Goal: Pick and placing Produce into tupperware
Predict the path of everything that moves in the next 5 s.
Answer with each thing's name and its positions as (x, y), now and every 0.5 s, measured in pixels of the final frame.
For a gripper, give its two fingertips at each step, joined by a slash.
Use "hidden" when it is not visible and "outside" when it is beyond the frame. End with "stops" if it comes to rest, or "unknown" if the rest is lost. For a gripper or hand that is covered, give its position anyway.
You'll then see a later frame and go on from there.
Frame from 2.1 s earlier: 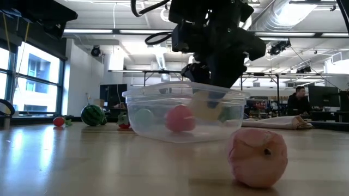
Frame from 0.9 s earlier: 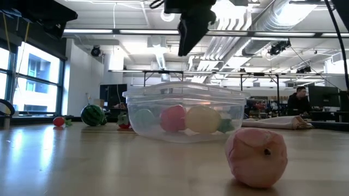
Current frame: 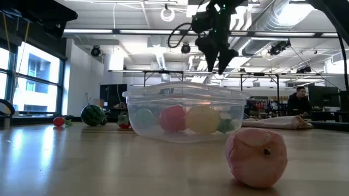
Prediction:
red toy strawberry: hidden hidden hidden hidden hidden hidden hidden hidden hidden (200, 56) (191, 14)
robot's right gripper: (210, 83)/(218, 86) (213, 118)/(224, 120) (209, 119)/(219, 121) (213, 129)/(223, 129) (209, 132)/(219, 133) (210, 132)/(218, 132) (212, 132)/(218, 132) (213, 132)/(217, 132) (212, 129)/(215, 129) (189, 68)/(191, 69) (191, 0)/(192, 4)

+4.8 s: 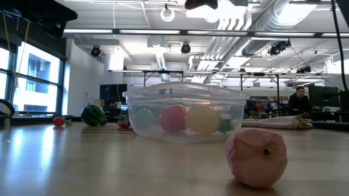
red toy strawberry: (191, 4) (190, 29) (198, 79) (195, 107) (198, 116) stops
robot's right gripper: (189, 13)/(190, 17) (190, 46)/(191, 50) (196, 96)/(196, 98) (194, 122)/(193, 123) (195, 124)/(193, 125) (191, 114)/(190, 115) (188, 55)/(191, 59) (236, 9)/(234, 14) outside outside (268, 39)/(239, 50)

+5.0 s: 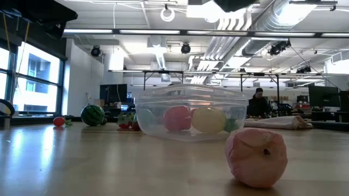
red toy strawberry: (198, 116) (198, 123) stops
pink toy peach: (257, 158) (257, 158) (257, 158) (260, 159) (261, 160) (261, 160) (258, 159) (248, 149) (236, 138) (225, 126) (173, 36)
robot's right gripper: (268, 39)/(239, 50) (274, 112)/(237, 112) (293, 136)/(236, 133) (299, 188)/(240, 169) outside/(233, 188) outside outside outside outside (244, 180)/(214, 167) (181, 63)/(173, 62)

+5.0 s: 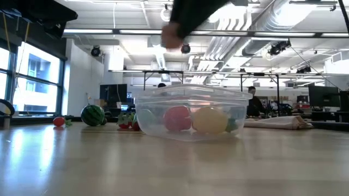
pink toy peach: (173, 36) (172, 11) (180, 57) (183, 98) (178, 108) (180, 114) (183, 120) (185, 126) (181, 125) (177, 125) (173, 125)
robot's right gripper: (181, 63)/(173, 62) (174, 15)/(173, 20) (185, 76)/(181, 80) (187, 120)/(183, 121) (180, 124)/(177, 124) (174, 122)/(172, 122) (174, 121)/(173, 123) (174, 117)/(174, 120) (171, 56)/(171, 60) (181, 41)/(185, 45) (180, 90)/(185, 93)

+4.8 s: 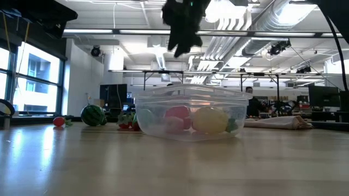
small dark red toy fruit: hidden hidden hidden hidden hidden hidden hidden (177, 99) (186, 57) (197, 13) (198, 48)
robot's right gripper: (172, 65)/(177, 70) (173, 106)/(178, 109) (168, 120)/(173, 122) (168, 130)/(171, 131) (168, 135)/(171, 135) (168, 135)/(170, 135) (168, 135)/(169, 135) (167, 127)/(168, 127) (171, 54)/(172, 55) (204, 23)/(204, 26) (198, 67)/(198, 70)

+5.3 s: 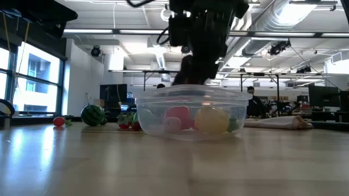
small dark red toy fruit: (191, 82) (185, 99) (187, 124) (184, 125) stops
robot's right gripper: (192, 104)/(192, 106) (185, 115)/(184, 117) (186, 128)/(185, 130) (185, 122)/(184, 125) (192, 53)/(194, 56) (194, 57)/(197, 60) (188, 103)/(192, 106) (178, 109)/(182, 111) (175, 116)/(180, 118) (172, 117)/(178, 120) (172, 121)/(181, 124)

